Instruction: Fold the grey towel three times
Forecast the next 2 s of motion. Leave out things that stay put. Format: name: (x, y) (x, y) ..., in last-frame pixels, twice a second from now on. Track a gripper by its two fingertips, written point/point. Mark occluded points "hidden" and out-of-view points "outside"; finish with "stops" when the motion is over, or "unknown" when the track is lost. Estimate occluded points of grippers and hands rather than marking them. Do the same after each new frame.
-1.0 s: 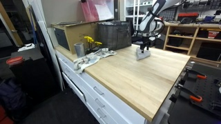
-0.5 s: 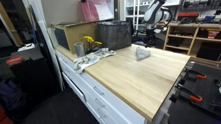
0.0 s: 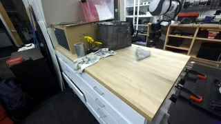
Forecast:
gripper: (157, 42)/(152, 45) (152, 41)/(147, 43) (135, 34)/(131, 35) (135, 27)/(130, 28) (137, 23)/(132, 23)

